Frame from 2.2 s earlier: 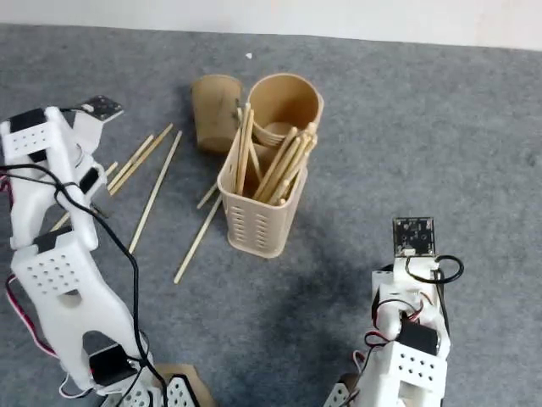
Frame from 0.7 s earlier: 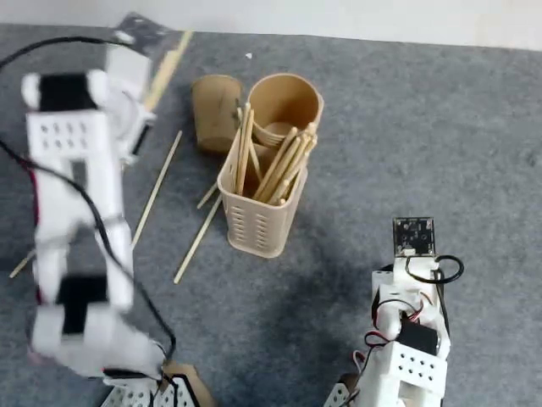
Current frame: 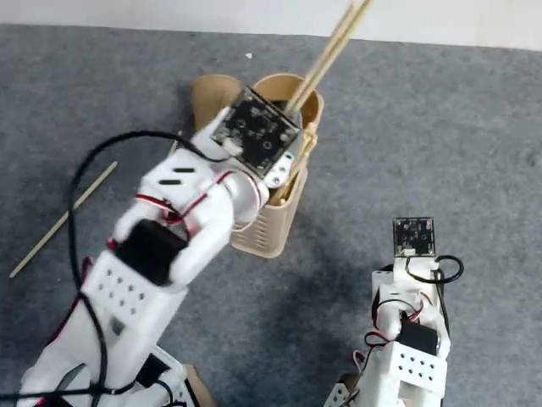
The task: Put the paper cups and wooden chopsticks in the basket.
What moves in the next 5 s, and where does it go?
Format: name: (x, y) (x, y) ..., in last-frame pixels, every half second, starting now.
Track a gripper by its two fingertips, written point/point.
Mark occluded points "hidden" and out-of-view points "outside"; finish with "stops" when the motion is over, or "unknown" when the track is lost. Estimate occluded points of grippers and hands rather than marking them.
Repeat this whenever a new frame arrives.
beige plastic basket: (268, 174) (268, 174) (268, 174) (268, 174) (274, 173) (266, 161) (257, 156) (270, 163) stops
wooden chopstick: (290, 105) (273, 170) (271, 179) (272, 179) (278, 178) (272, 166) (259, 158) (272, 169) stops
wooden chopstick: (303, 95) (279, 170) (276, 181) (277, 181) (283, 180) (276, 167) (263, 160) (276, 171) stops
wooden chopstick: hidden hidden (208, 220) (208, 220) (208, 220) (208, 220) (208, 220) (208, 220) (208, 220) (206, 219) (195, 208)
wooden chopstick: hidden hidden (237, 158) (237, 158) (237, 158) (237, 158) (237, 158) (237, 158) (237, 158) (231, 158) (221, 155)
left gripper: (285, 109)/(293, 114) (256, 123)/(285, 135) (141, 128)/(177, 131) (183, 200)/(211, 212) (201, 191)/(224, 207) (196, 188)/(216, 202) (183, 186)/(205, 201) (162, 177)/(191, 186) (189, 190)/(214, 201) (199, 196)/(221, 208) (197, 186)/(209, 193)

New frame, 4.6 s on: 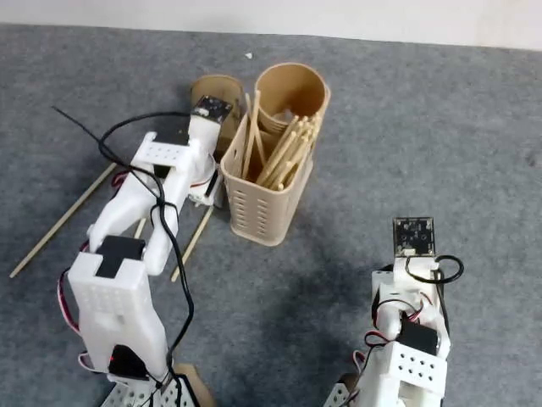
brown paper cup: (217, 114) (209, 112) (200, 111) hidden (193, 110) stops
wooden chopstick: (206, 219) (193, 207) (174, 162) (212, 76) (278, 85) (271, 131) (271, 144) (271, 158) (271, 163) stops
wooden chopstick: (230, 158) (219, 154) (193, 121) (229, 41) (294, 48) (284, 93) (278, 120) (272, 147) (269, 158) stops
left gripper: (200, 197)/(222, 209) (196, 185)/(207, 191) (179, 143)/(186, 147) (240, 12)/(253, 20) (301, 32)/(313, 37) (276, 100)/(290, 109) (195, 111)/(215, 113) (114, 123)/(140, 118) (81, 141)/(104, 137) (78, 164)/(95, 164) (76, 187)/(85, 191)

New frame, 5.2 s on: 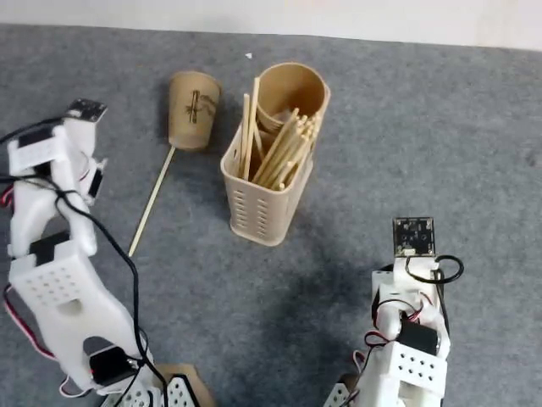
brown paper cup: (193, 110) (200, 111) (209, 111) (208, 111) (208, 111) (208, 111) hidden hidden hidden (208, 111) hidden
wooden chopstick: (61, 217) (126, 191) (135, 190) (133, 192) (135, 194) (147, 195) (173, 151) (199, 107) (231, 72) (285, 72) (273, 127)
wooden chopstick: (155, 193) (155, 193) (155, 193) (155, 193) (155, 193) (155, 193) (181, 150) (208, 107) (239, 72) (290, 72) (282, 130)
left gripper: (75, 197)/(81, 202) (133, 169)/(141, 173) (142, 168)/(158, 175) (138, 174)/(165, 185) (137, 178)/(161, 188) (150, 181)/(160, 187) (179, 134)/(190, 139) (207, 87)/(219, 91) (240, 49)/(252, 53) (286, 51)/(300, 56) (253, 51)/(283, 60)

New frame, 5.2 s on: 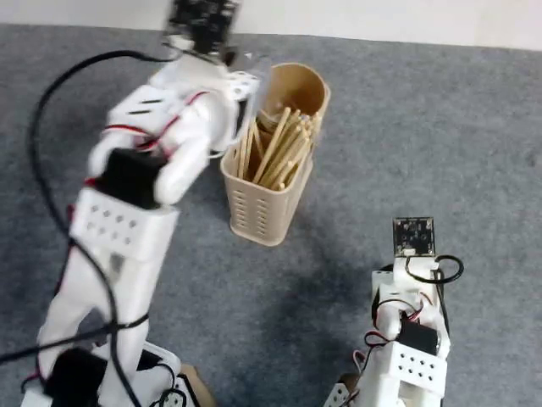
brown paper cup: hidden (208, 111) (208, 111) (208, 111) (208, 111) (208, 111) (209, 111) (208, 121) (204, 143) (201, 154) (201, 154)
left gripper: (233, 51)/(268, 59) (135, 159)/(172, 165) (155, 212)/(182, 218) (153, 212)/(180, 218) (152, 212)/(179, 218) (152, 111)/(179, 116) (170, 72)/(194, 76) (187, 84)/(209, 88) (181, 102)/(203, 106) (163, 104)/(187, 109) (154, 102)/(179, 106)

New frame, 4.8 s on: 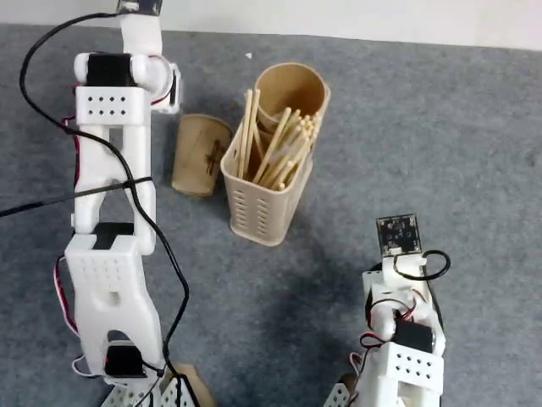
brown paper cup: (201, 154) (201, 154) (200, 180) (194, 179) (190, 181) (175, 184) (152, 187) (160, 190) (173, 213) (169, 226) (164, 219)
left gripper: (151, 103)/(175, 108) (160, 100)/(184, 103) (174, 139)/(195, 142) (166, 149)/(189, 156) (164, 177)/(186, 189) (127, 177)/(150, 185) (68, 154)/(93, 153) (110, 151)/(132, 152) (158, 196)/(178, 205) (154, 212)/(170, 220) (141, 207)/(151, 212)

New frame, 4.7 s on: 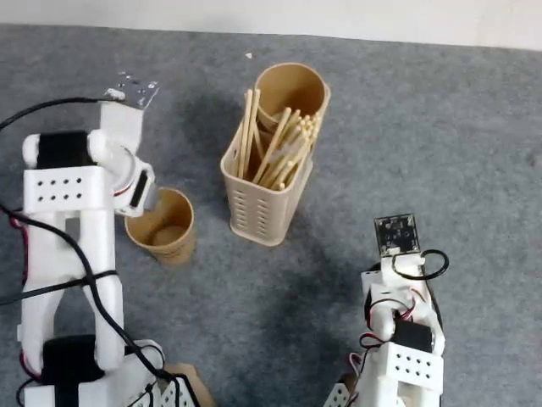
brown paper cup: (162, 226) (166, 215) (200, 177) (254, 120) (294, 81) (293, 89) (293, 90) (293, 90) (291, 93) stops
left gripper: (141, 206)/(152, 210) (141, 208)/(150, 213) (172, 177)/(180, 182) (223, 125)/(231, 129) (263, 87)/(271, 91) (241, 64)/(272, 71) (203, 54)/(242, 62) (244, 80)/(269, 88) (256, 91)/(277, 99) (215, 28)/(253, 39) (92, 23)/(148, 27)
right gripper: (387, 274)/(399, 273) (387, 274)/(399, 273) (387, 274)/(399, 273) (387, 274)/(399, 273) (387, 274)/(399, 273) (387, 274)/(399, 273) (387, 274)/(399, 273) (387, 274)/(399, 273) (387, 274)/(399, 273) (394, 274)/(406, 274) (411, 269)/(423, 271)

